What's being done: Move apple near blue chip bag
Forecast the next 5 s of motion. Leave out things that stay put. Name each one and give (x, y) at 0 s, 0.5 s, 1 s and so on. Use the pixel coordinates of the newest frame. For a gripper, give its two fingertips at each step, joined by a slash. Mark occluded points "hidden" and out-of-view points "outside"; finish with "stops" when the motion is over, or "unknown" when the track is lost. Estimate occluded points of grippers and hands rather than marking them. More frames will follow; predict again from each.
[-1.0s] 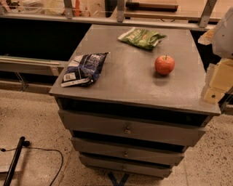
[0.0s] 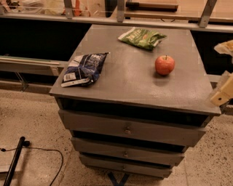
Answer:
red apple: (165, 65) (165, 65) (165, 65) (165, 65) (165, 65) (165, 65) (165, 65) (165, 65) (165, 65) (161, 64) (154, 60)
robot gripper: (208, 103)/(215, 48) (215, 104)/(231, 56) (217, 104)/(232, 57) (213, 102)/(228, 57) (195, 94)/(212, 53) (177, 85)/(197, 51) (167, 81)/(186, 50) (160, 79)/(178, 50) (154, 77)/(167, 54) (151, 71)/(158, 58) (146, 68)/(152, 53)

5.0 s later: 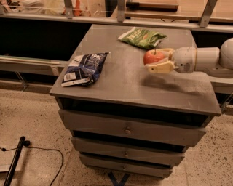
red apple: (154, 60) (141, 57) (127, 59) (119, 63) (113, 67) stops
robot gripper: (146, 68)/(152, 53) (134, 67)/(139, 50) (122, 70)/(125, 52) (112, 73)/(116, 55) (107, 77)/(111, 60) (106, 77)/(110, 59) (105, 76)/(109, 59) (104, 76)/(109, 58) (106, 78)/(110, 56) (111, 83)/(118, 51) (117, 80)/(125, 49)

